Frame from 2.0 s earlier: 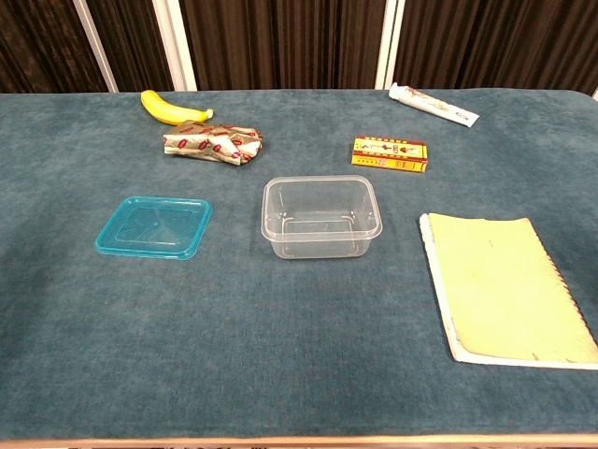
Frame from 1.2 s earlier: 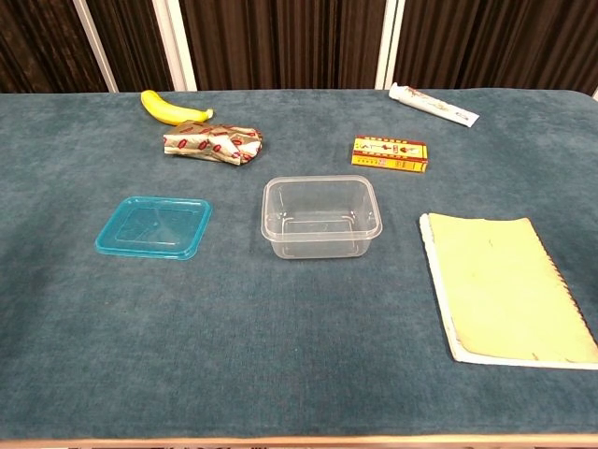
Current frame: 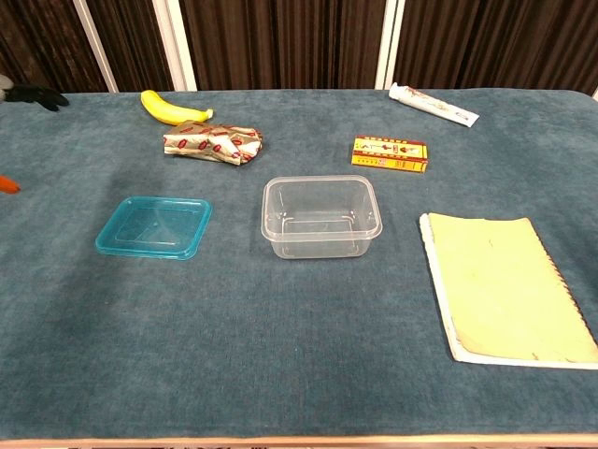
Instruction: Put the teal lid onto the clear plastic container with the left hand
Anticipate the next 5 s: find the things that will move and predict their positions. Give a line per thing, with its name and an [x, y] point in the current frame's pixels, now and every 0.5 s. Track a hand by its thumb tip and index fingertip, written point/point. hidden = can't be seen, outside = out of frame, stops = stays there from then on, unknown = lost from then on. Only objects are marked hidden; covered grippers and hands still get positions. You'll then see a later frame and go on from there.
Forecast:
teal plastic lid: [154, 227] [154, 227] [154, 227] [154, 227] [154, 227] [154, 227] [154, 227] [154, 227] [147, 219] [160, 185] [208, 138]
left robot hand: [18, 189]/[67, 104] [98, 224]/[146, 145] [126, 247]/[174, 169] [138, 259]/[188, 182] [146, 265]/[195, 188] [137, 260]/[188, 183] [139, 261]/[189, 185] [139, 262]/[190, 186] [132, 252]/[182, 179] [147, 218]/[190, 142] [197, 170]/[233, 91]

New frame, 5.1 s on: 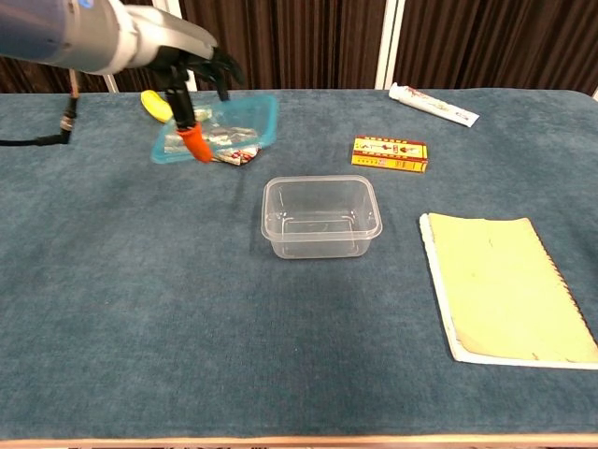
teal plastic lid: [218, 129] [275, 159] [297, 172] [307, 182] [312, 190] [317, 197] [319, 201] stops
left robot hand: [207, 160]/[241, 81] [267, 192]/[300, 113] [292, 206]/[320, 125] [305, 217]/[329, 136] [310, 226]/[333, 144] [315, 234]/[337, 151] [317, 238]/[338, 156] [320, 241]/[339, 158] stops

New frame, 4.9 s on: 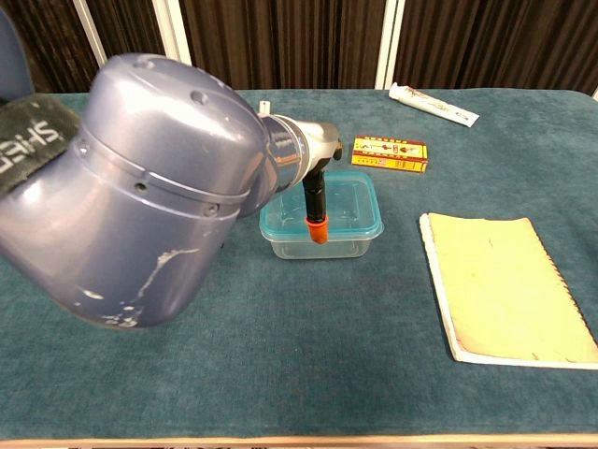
left robot hand: [320, 242]/[337, 159] [321, 241]/[336, 158] [321, 242]/[335, 159] [320, 242]/[333, 160] [317, 242]/[333, 160] [317, 236]/[335, 155] [326, 197]/[347, 117] [324, 115]/[327, 114] [316, 116]/[320, 119] [335, 137]/[339, 141] [353, 157]/[356, 160]

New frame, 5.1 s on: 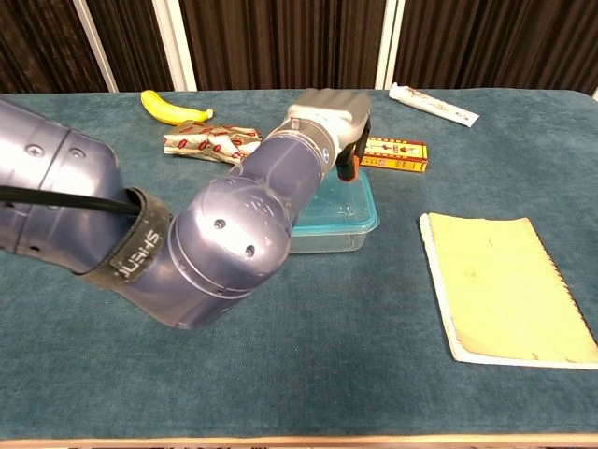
left robot hand: [355, 160]/[358, 163] [355, 165]/[358, 167] [349, 169]/[353, 173] [349, 173]/[353, 176] [350, 175]/[353, 178] [352, 171]/[356, 173] [363, 157]/[366, 160] [360, 195]/[365, 199] [360, 207]/[364, 211] [357, 215]/[361, 219] [361, 223]/[364, 225]

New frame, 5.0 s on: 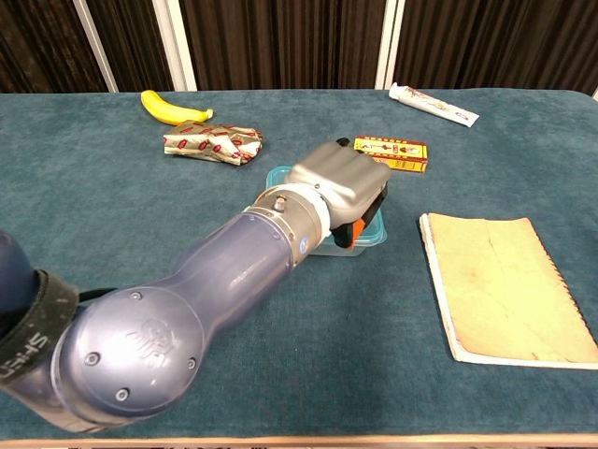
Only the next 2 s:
left robot hand: [361, 223]/[364, 225] [352, 222]/[357, 224] [297, 114]/[313, 77] outside outside

